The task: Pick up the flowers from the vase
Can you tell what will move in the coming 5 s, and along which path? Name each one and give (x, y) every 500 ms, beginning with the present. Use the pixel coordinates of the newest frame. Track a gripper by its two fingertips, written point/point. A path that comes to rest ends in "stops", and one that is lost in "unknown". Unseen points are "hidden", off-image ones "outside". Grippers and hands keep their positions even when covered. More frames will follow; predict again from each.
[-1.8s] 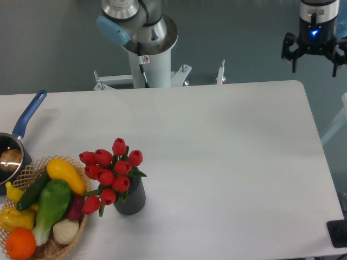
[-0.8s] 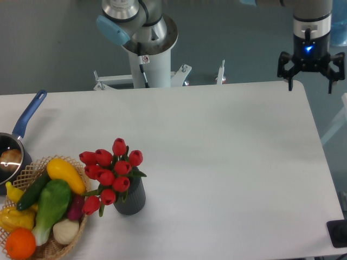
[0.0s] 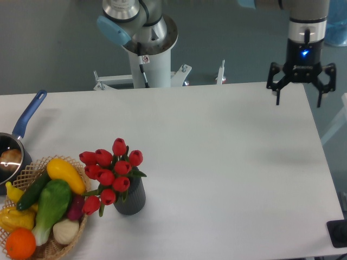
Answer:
gripper: (317, 104)/(279, 103) (290, 121)/(254, 116) (253, 140)/(220, 129) (212, 152)/(181, 135) (179, 157)/(151, 137) (156, 163)/(131, 141) (148, 167)/(123, 144) (143, 172)/(118, 148) (144, 176)/(120, 152) (141, 182)/(116, 157) (135, 182)/(112, 157)

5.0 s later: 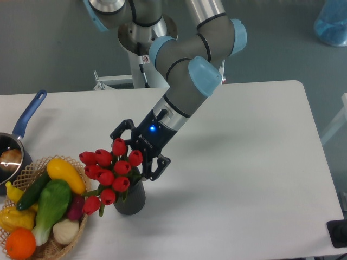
red tulip bouquet: (112, 174) (111, 174) (111, 176) (110, 175) (108, 173) (106, 166) (104, 157) (101, 148) (100, 138) (99, 129) (96, 121)
gripper: (135, 182)/(112, 157) (129, 182)/(113, 164) (127, 180)/(116, 168) (126, 179)/(116, 167) (123, 176)/(113, 164) (123, 171)/(113, 160) (121, 161)/(110, 150) (118, 154)/(108, 143) (117, 149)/(107, 137) (115, 138)/(104, 125) (111, 128)/(101, 115)

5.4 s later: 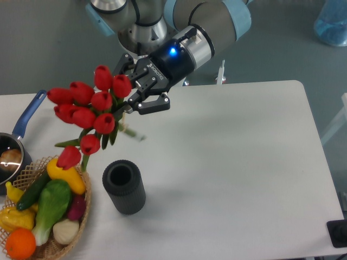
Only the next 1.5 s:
red tulip bouquet: (93, 113) (139, 115) (186, 116) (222, 118)
gripper: (113, 115)/(102, 103) (118, 107)/(112, 100) (170, 104)/(162, 97) (232, 105)/(223, 99)

